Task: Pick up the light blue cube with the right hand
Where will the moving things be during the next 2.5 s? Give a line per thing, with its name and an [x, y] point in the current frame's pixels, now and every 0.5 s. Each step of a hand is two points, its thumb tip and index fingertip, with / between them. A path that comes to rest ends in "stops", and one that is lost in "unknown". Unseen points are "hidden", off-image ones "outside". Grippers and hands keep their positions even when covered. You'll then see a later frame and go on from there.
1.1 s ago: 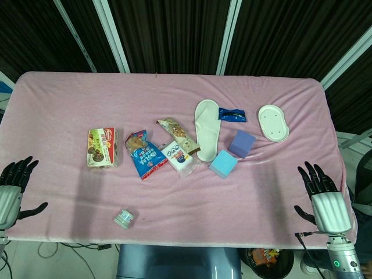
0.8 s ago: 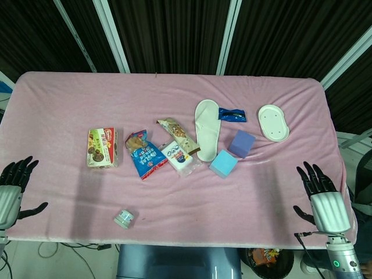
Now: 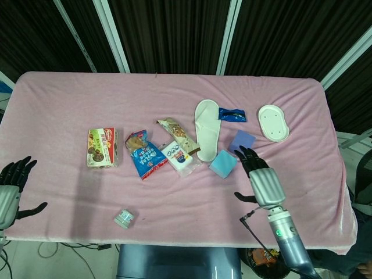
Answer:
light blue cube: [223, 164] [223, 164] [223, 164] [221, 168] [223, 167] [259, 192]
right hand: [235, 194]/[235, 151] [210, 182]/[204, 143] [215, 177]/[209, 140] [215, 181]/[213, 161] [216, 179]/[217, 158] [251, 205]/[256, 181]

